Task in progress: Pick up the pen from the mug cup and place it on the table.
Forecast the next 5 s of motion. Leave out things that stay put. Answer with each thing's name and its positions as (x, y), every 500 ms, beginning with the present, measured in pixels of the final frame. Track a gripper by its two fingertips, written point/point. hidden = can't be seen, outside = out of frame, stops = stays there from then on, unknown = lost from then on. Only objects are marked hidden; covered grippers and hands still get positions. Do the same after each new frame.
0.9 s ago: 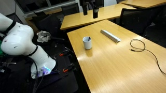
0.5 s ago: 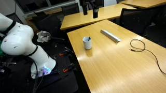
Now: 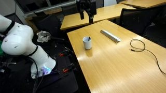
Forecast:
gripper: (91, 23)/(83, 19) (83, 31)/(76, 28) (79, 36)/(73, 32) (79, 36)/(73, 32) (82, 34)/(76, 31) (84, 35)/(80, 33) (86, 37)/(82, 35) (86, 38)/(83, 37) (87, 39)/(85, 38) (88, 41)/(86, 39) (89, 40)/(87, 39)

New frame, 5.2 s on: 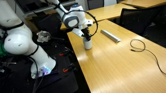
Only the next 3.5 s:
black pen: (88, 42) (88, 41) (88, 36) (91, 39) (95, 43) (102, 51) (106, 53) (106, 53)
gripper: (89, 40)/(88, 39) (89, 39)/(88, 39) (90, 32)/(89, 31) (89, 28)/(88, 27) (97, 38)/(95, 38) (104, 47)/(103, 47) (108, 47)/(104, 46) (108, 41)/(100, 40)

